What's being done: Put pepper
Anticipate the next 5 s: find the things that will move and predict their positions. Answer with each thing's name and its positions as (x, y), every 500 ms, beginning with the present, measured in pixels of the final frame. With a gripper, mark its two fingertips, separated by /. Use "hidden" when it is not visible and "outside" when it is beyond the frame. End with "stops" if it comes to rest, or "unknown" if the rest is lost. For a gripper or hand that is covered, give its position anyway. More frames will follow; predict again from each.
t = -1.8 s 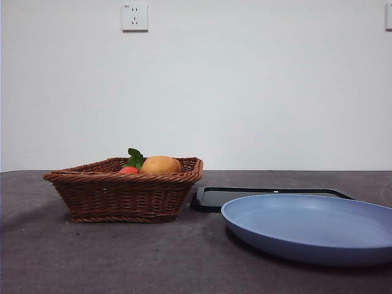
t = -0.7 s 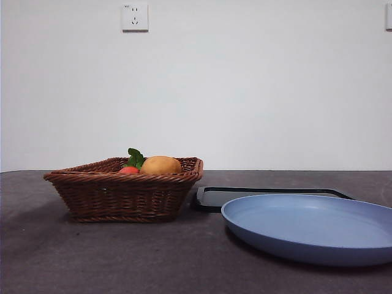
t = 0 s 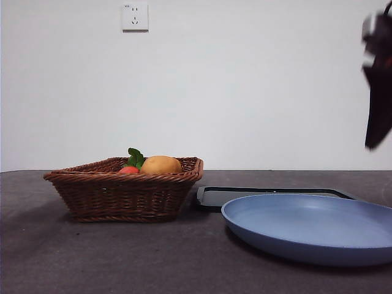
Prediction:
blue plate: (321, 230) (321, 230) (318, 226) (327, 136) (329, 70) (330, 60) (330, 60) (328, 63) (292, 91) (239, 132) (236, 136)
green pepper: hidden hidden hidden hidden hidden hidden hidden hidden (154, 116) (194, 89) (198, 123)
left gripper: outside outside outside (72, 63)/(100, 40) (106, 144)/(136, 140) (111, 183)/(139, 184) (113, 195)/(132, 197) (114, 178)/(128, 182) (139, 129)/(153, 128) (179, 105)/(193, 101) (184, 126)/(203, 132)
right gripper: (369, 149)/(391, 153) (368, 213)/(391, 220) (379, 225)/(391, 231) outside outside outside outside outside outside (310, 122)/(323, 125) (308, 124)/(322, 127)

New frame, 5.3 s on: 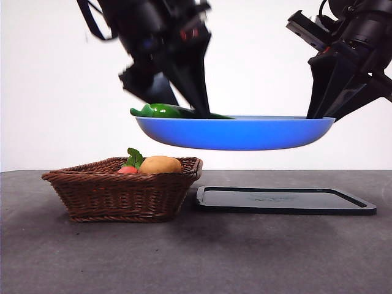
blue plate: (235, 132) (272, 135) (288, 175) (285, 188) stops
green pepper: (194, 116) (245, 124) (269, 168) (267, 181) stops
right gripper: (309, 122)/(322, 127) (336, 129)/(346, 133) (342, 173)/(349, 177) (341, 139)/(351, 145) (348, 66)/(362, 75) outside outside outside outside outside outside

